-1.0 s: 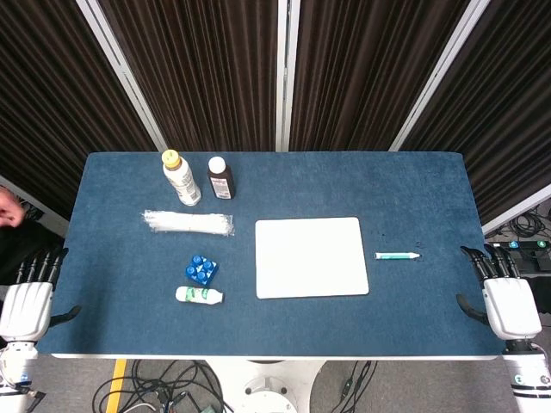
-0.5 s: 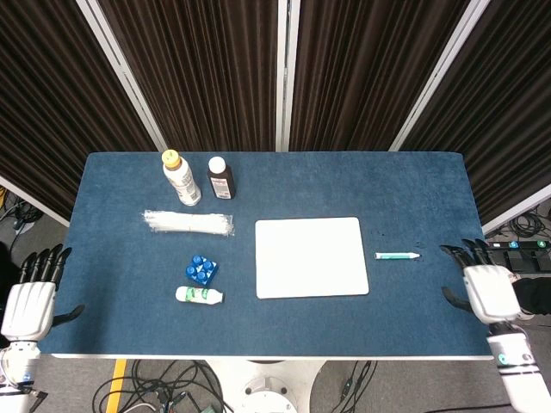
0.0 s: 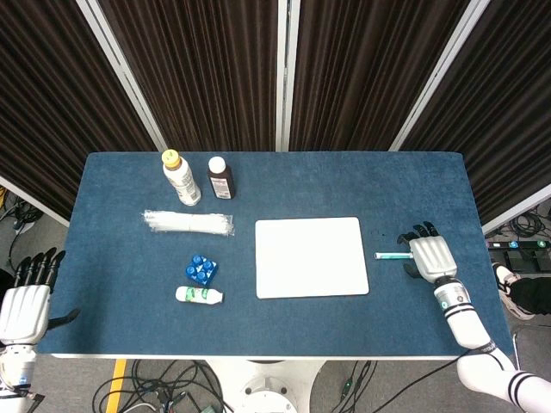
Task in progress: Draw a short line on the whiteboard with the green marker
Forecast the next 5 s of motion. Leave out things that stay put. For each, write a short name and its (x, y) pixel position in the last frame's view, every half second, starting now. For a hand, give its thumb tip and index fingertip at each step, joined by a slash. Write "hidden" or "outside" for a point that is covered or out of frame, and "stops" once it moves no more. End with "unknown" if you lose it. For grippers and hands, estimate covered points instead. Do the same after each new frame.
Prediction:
green marker: (398, 256) (398, 256) (392, 255) (377, 255) (302, 252) (281, 246) (278, 248) (303, 247) (353, 243) (391, 246) (393, 250)
left robot hand: (79, 310)/(65, 251) (79, 310)/(64, 252) (78, 312)/(64, 253) (78, 313)/(64, 254) (73, 318)/(56, 258) (71, 319)/(52, 261) (72, 318)/(53, 261) (74, 318)/(57, 260) (78, 318)/(61, 260) stops
right robot hand: (405, 264)/(398, 241) (394, 261)/(388, 244) (385, 262)/(379, 244) (373, 266)/(366, 244) (297, 256)/(295, 243) (277, 248)/(276, 239) (274, 249)/(274, 240) (299, 248)/(298, 238) (346, 246)/(341, 233) (389, 249)/(378, 226) (399, 253)/(384, 220)

